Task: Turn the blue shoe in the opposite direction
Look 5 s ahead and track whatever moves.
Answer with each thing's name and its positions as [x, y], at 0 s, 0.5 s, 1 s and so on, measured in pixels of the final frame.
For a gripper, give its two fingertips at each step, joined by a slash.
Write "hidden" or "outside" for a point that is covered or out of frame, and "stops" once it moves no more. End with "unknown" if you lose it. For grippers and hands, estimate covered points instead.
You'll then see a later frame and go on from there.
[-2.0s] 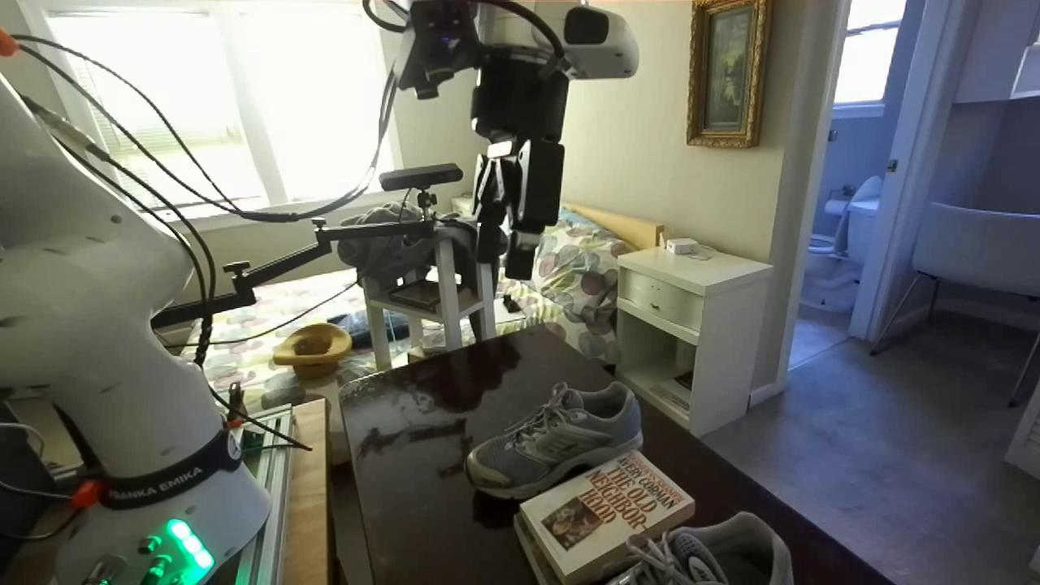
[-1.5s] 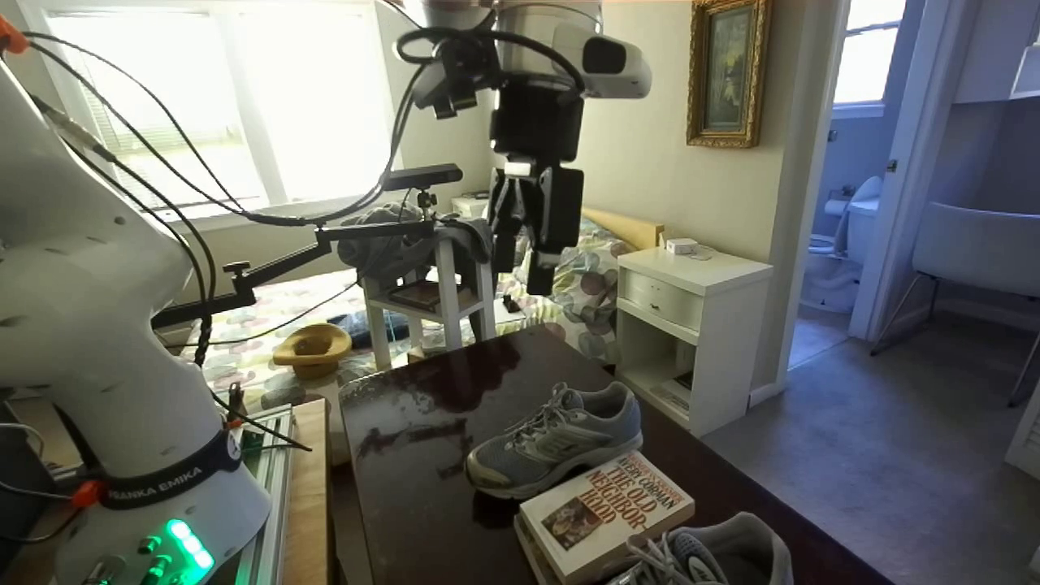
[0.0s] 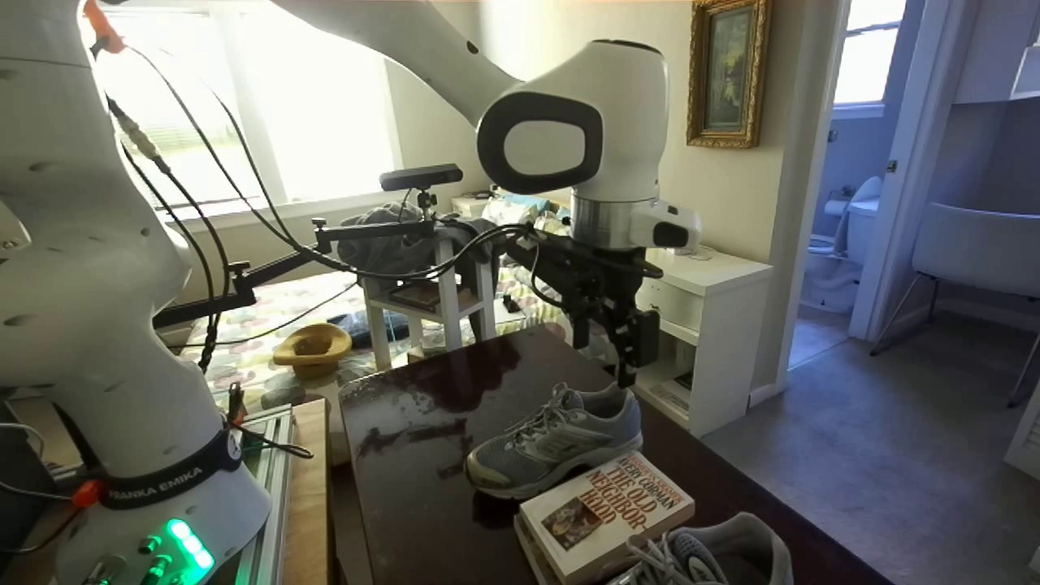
blue-gray sneaker: [557, 444] [557, 444] [557, 444] [557, 444] [557, 444] [557, 444] [558, 444] [559, 443] [550, 436] [532, 407] [535, 399]
gripper: [626, 386]/[584, 350] [643, 385]/[596, 352] [644, 413]/[593, 385] [665, 405]/[609, 382] [672, 403]/[613, 384] [669, 413]/[607, 399] [662, 417]/[602, 410] [644, 421]/[608, 416] [631, 419]/[624, 417] [611, 418]/[606, 414] [602, 407]/[597, 403]

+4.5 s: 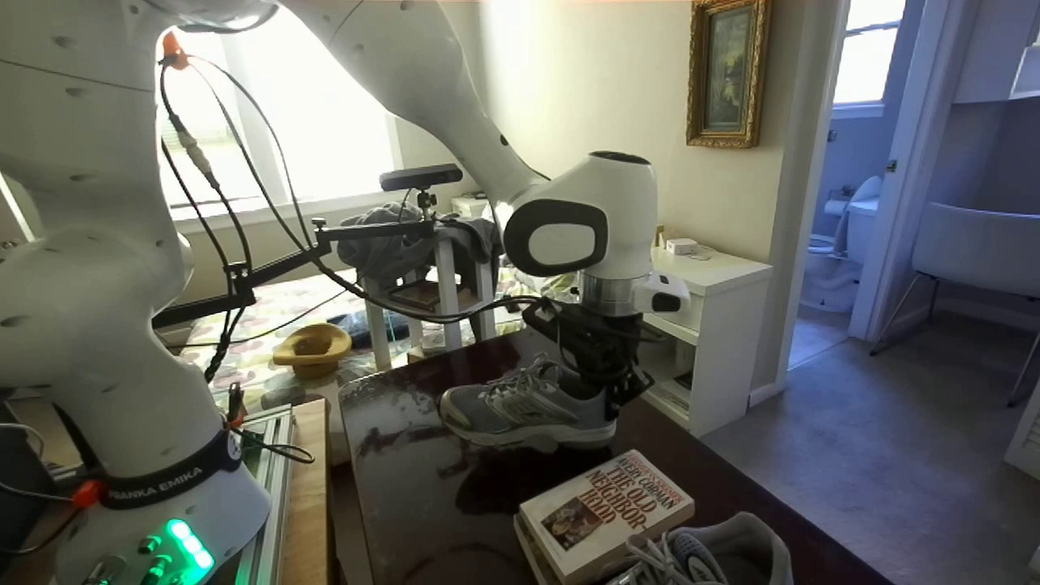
blue-gray sneaker: [531, 408] [535, 400] [538, 392] [559, 387] [564, 387] [567, 388] [574, 387] [582, 380] [583, 381] [588, 394] [591, 404]
gripper: [612, 419]/[607, 415] [602, 407]/[598, 403] [607, 413]/[604, 409] [605, 422]/[605, 418] [602, 424]/[602, 420] [591, 432]/[593, 429] [578, 428]/[582, 425] [568, 413]/[573, 411] [559, 409]/[565, 407] [548, 419]/[555, 419] [534, 417]/[540, 418]

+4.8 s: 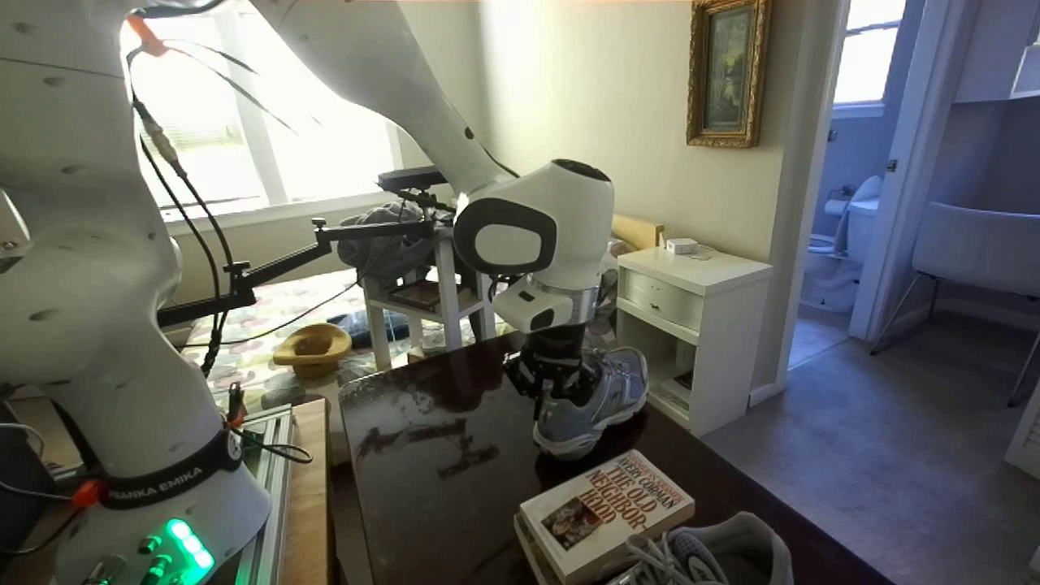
blue-gray sneaker: [590, 401] [593, 407] [590, 414] [584, 419] [574, 422] stops
gripper: [539, 418]/[546, 419] [530, 415]/[536, 417] [526, 421]/[532, 423] [516, 421]/[521, 423] [501, 412]/[521, 421] [501, 392]/[550, 407] [495, 387]/[553, 393] [475, 383]/[535, 381] [494, 373]/[548, 359] [498, 366]/[550, 350] [499, 367]/[543, 349]

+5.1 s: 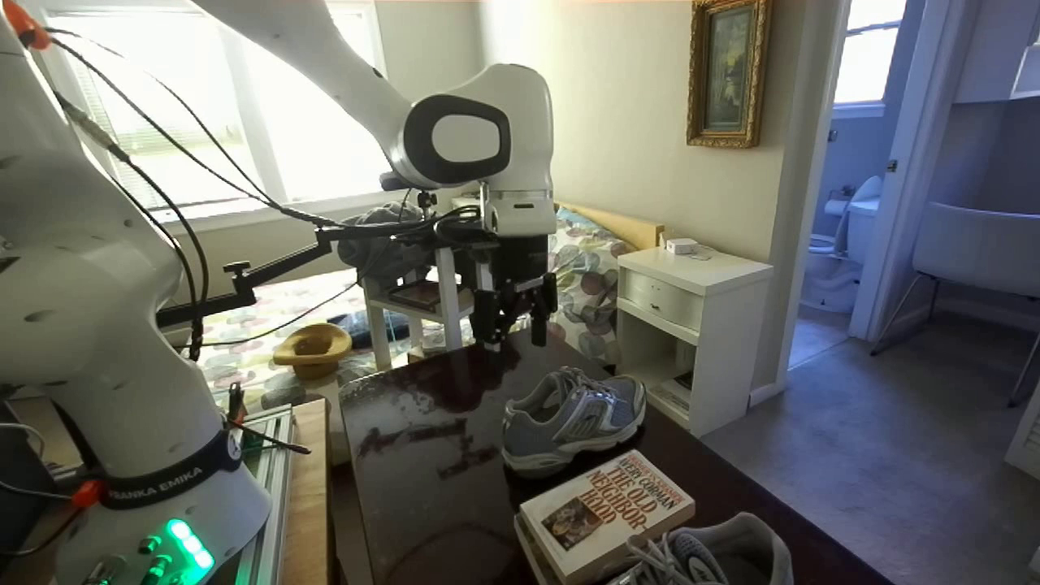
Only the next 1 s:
gripper: [501, 367]/[540, 347] [516, 369]/[530, 345] [535, 359]/[521, 336]

